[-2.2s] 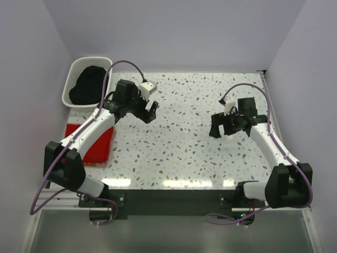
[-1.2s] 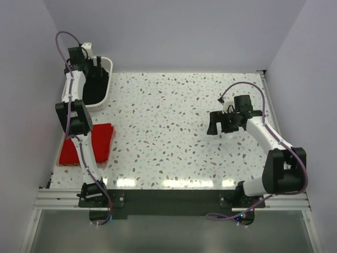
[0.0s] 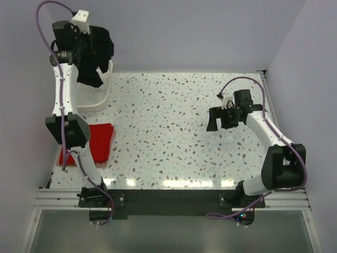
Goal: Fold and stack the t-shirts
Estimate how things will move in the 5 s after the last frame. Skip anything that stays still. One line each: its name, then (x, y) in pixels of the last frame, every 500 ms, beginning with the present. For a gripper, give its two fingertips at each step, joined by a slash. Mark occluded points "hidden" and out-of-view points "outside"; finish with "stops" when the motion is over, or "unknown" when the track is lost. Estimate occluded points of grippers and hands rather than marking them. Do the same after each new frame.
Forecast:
black t-shirt: (95, 55) (140, 80) (171, 122) (171, 121) (171, 115) (177, 113) (184, 124) (185, 129) (187, 128) (186, 133) (178, 140)
robot's left gripper: (96, 43)/(97, 44) (125, 61)/(138, 68) (142, 119)/(150, 127) (134, 130)/(144, 138) (140, 118)/(140, 118) (133, 95)/(133, 95) (136, 105)/(140, 111) (133, 139)/(138, 147) (135, 146)/(135, 146) (120, 123)/(120, 123) (129, 114)/(129, 114)
robot's right gripper: (207, 130)/(221, 127) (209, 128)/(223, 123) (207, 127)/(220, 124) (196, 134)/(201, 132) (210, 117)/(210, 117) (232, 98)/(233, 98) (236, 101)/(236, 101) (238, 104)/(238, 104) (239, 104)/(240, 104) (262, 109)/(263, 109) (242, 110)/(242, 109)

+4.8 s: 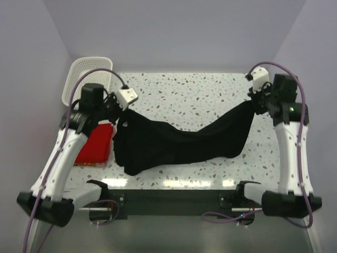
robot's left gripper: (125, 111)/(125, 111) (125, 107)/(129, 110) (130, 136)/(137, 139) (136, 140)/(141, 142) (133, 139)/(137, 144) (134, 133)/(132, 146) (140, 137)/(137, 148) (144, 142)/(141, 150) (145, 145)/(144, 149) (145, 148)/(143, 152) (147, 124)/(147, 124)
robot's right gripper: (254, 104)/(254, 103) (237, 115)/(237, 115) (234, 119)/(235, 119) (235, 119)/(235, 119) (236, 120)/(236, 120) (235, 121)/(235, 120) (235, 121)/(235, 120) (235, 121)/(235, 121) (234, 122)/(235, 122) (234, 123)/(235, 123) (236, 126)/(236, 126)

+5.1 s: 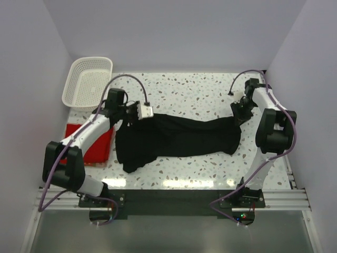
black t-shirt: (175, 137) (172, 131) (172, 132) (172, 132) (172, 132) (172, 132) (173, 125) (174, 106) (179, 103) (189, 92) (186, 45)
robot's left gripper: (146, 115)/(146, 115) (148, 86)/(148, 86) (146, 94)/(146, 94) (146, 94)/(146, 94) (146, 94)/(146, 94) (146, 94)/(146, 94) (142, 87)/(142, 87) (117, 59)/(117, 59) (101, 58)/(101, 58) (117, 40)/(117, 40) outside
robot's right gripper: (235, 126)/(238, 125) (240, 115)/(245, 114) (228, 134)/(230, 131) (231, 135)/(234, 129) (233, 134)/(236, 127) (236, 124)/(236, 124) (238, 105)/(238, 105) (253, 77)/(253, 77) (282, 65)/(282, 65) (261, 51)/(261, 51) (287, 2)/(287, 2)

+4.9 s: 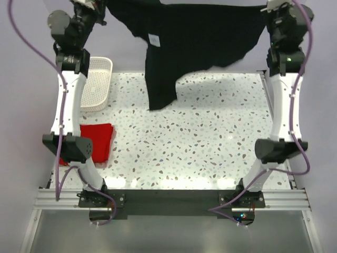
black t-shirt: (187, 40) (180, 67) (187, 106) (187, 109) (187, 110) (186, 110) (185, 109) stops
robot's left gripper: outside (121, 74)/(121, 74) (134, 126)/(134, 126) (134, 145)/(134, 145) (131, 161)/(131, 161) (137, 137)/(137, 137) (142, 113)/(142, 113) (144, 108)/(144, 108) (144, 104)/(144, 104) stops
robot's right gripper: (280, 6)/(280, 6) (250, 75)/(250, 75) (237, 123)/(237, 123) (243, 138)/(243, 138) (243, 154)/(243, 154) (245, 144)/(245, 144) (244, 131)/(244, 131) (244, 126)/(244, 126) (244, 123)/(244, 123) (244, 120)/(244, 120) (244, 119)/(244, 119)

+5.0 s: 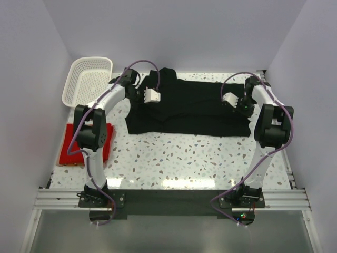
black t-shirt: (186, 106) (186, 106) (186, 106) (186, 106) (186, 106) (186, 105) (186, 105) (185, 108) (186, 113) stops
robot's left gripper: (143, 103)/(143, 103) (138, 95)/(139, 100) (127, 112)/(132, 117) (128, 118)/(134, 122) (131, 127)/(136, 130) (133, 114)/(133, 114) (132, 121)/(133, 122) (131, 130)/(131, 130) (129, 138)/(129, 138) (130, 106)/(132, 110) (142, 112)/(144, 116)
robot's right gripper: (244, 119)/(244, 119) (246, 119)/(248, 114) (249, 127)/(256, 126) (242, 133)/(249, 133) (244, 133)/(245, 134) (245, 132)/(245, 132) (247, 132)/(247, 132) (247, 135)/(247, 135) (247, 142)/(248, 142) (252, 126)/(257, 124) (242, 124)/(246, 121)

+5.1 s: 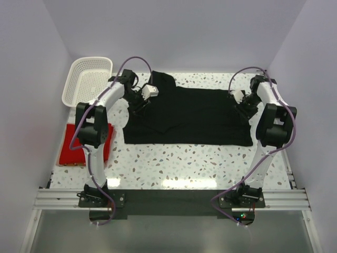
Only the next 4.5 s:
robot's left gripper: (142, 110)/(144, 115) (142, 110)/(144, 115) (142, 110)/(144, 115) (142, 108)/(144, 113) (142, 110)/(144, 115) (143, 114)/(143, 114) (142, 113)/(143, 118) (143, 116)/(143, 116) (144, 108)/(144, 108) (143, 107)/(144, 109)
robot's right gripper: (242, 125)/(246, 121) (247, 127)/(248, 125) (248, 122)/(248, 122) (248, 121)/(248, 120) (248, 122)/(249, 121) stops

